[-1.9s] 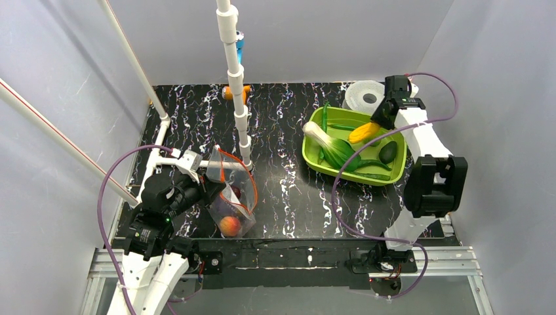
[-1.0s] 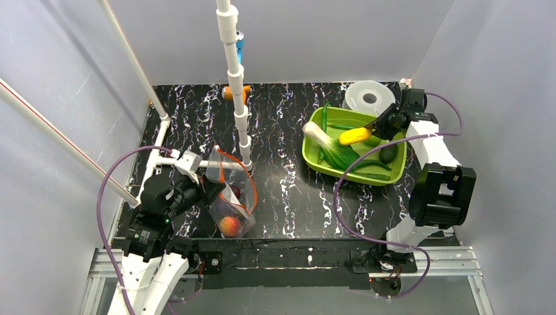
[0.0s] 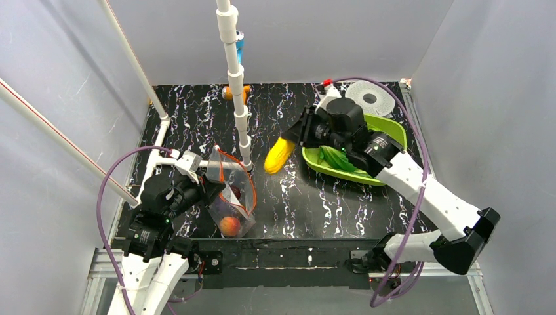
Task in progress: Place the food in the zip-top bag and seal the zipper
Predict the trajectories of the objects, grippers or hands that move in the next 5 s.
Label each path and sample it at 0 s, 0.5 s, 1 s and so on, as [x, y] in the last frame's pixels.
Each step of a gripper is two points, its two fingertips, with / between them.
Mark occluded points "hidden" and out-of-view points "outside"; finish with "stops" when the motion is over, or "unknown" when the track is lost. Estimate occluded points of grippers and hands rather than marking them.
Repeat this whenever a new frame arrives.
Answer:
yellow corn cob: [281, 154] [257, 166] hidden [243, 210] [242, 215] stops
robot's right gripper: [284, 133]/[290, 133] [244, 147]/[251, 142] [230, 164]/[235, 158] [234, 184]/[242, 176] [232, 187]/[248, 171] [266, 167]/[293, 150] [335, 151]/[361, 156] [362, 126]/[383, 140] [366, 133]/[388, 142] [362, 135]/[382, 141] [363, 136]/[378, 141]

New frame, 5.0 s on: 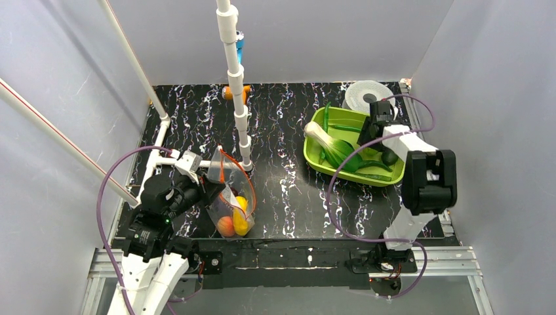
round light green fruit: hidden hidden [295, 165] [246, 172] hidden hidden [234, 203] [222, 211] stops
white and green bok choy: [334, 147] [334, 147] [334, 147] [334, 147] [334, 147] [334, 147] [334, 147] [334, 147] [334, 147] [337, 146] [347, 140]
robot's right gripper: [363, 144]/[379, 150] [345, 122]/[362, 126] [284, 172]/[299, 168] [234, 182]/[249, 169] [230, 195]/[246, 182] [231, 197]/[248, 182] [230, 199]/[250, 182] [247, 179]/[270, 163] [317, 137]/[345, 136] [315, 145]/[321, 146] [335, 130]/[344, 132]

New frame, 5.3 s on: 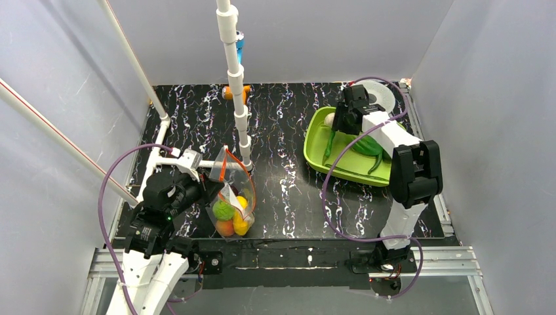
long green chili pepper: [331, 137] [328, 137] hidden [317, 113] [300, 139] [276, 169] [251, 199] [245, 202] [242, 198] stops
white and green bok choy: [354, 136] [353, 139] [348, 138] [340, 138] stops
robot's right gripper: [333, 129]/[346, 132] [319, 140]/[335, 143] [324, 150]/[328, 149] [324, 129]/[329, 129] [312, 130]/[316, 131] [286, 179]/[289, 178] [268, 225]/[270, 224] [250, 222]/[253, 223] [230, 194]/[240, 197] [242, 209]/[256, 203] [252, 208]/[258, 202]

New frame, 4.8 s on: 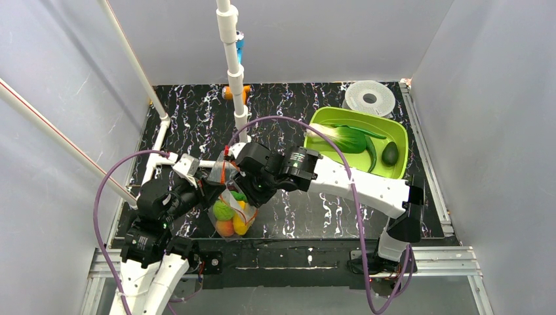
robot's right gripper: [249, 204]/[255, 198] [247, 204]/[252, 197] [244, 200]/[250, 192] [245, 204]/[250, 198] [250, 207]/[253, 204] [246, 201]/[246, 201] [238, 195]/[238, 195] [235, 208]/[238, 206] [240, 201]/[252, 195] [246, 207]/[251, 205] [245, 197]/[245, 197]

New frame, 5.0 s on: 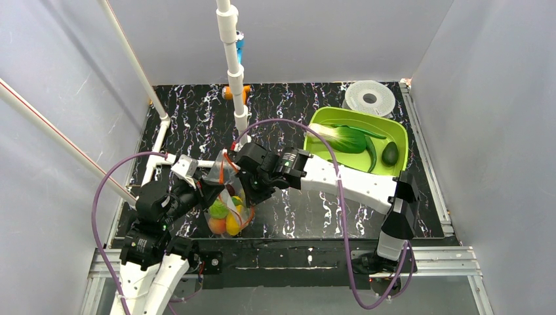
yellow corn cob: [235, 217] [249, 212] stops
curved dark green pepper: [371, 151] [371, 151] [371, 151] [371, 151] [371, 151] [372, 153] [370, 152] [368, 151] [372, 142] [349, 153] [301, 169]
robot's right gripper: [247, 205]/[247, 205] [244, 193]/[244, 193] [238, 199]/[247, 194] [281, 162]/[298, 158] [351, 148]/[376, 154] [361, 151]/[380, 153] [365, 154]/[372, 155] [368, 148]/[373, 149] [369, 143]/[374, 145] [334, 152]/[338, 154] [256, 188]/[259, 187]

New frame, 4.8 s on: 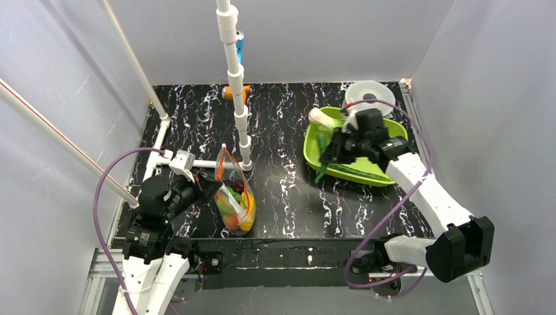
curved dark green pepper: [328, 160] [274, 177] [235, 184] [236, 187] stops
dark avocado: hidden hidden [390, 154] [390, 154] [390, 154] [390, 154] [390, 154] [390, 154] [386, 151] hidden [308, 157]
robot's right gripper: [319, 159]/[323, 160] [249, 193]/[252, 192] [233, 190]/[237, 190] [224, 183]/[235, 185] [236, 178]/[249, 177] [287, 150]/[309, 148] [356, 138]/[382, 148] [375, 154]/[399, 160] [375, 149]/[398, 153] [379, 153]/[394, 156] [346, 144]/[363, 146]

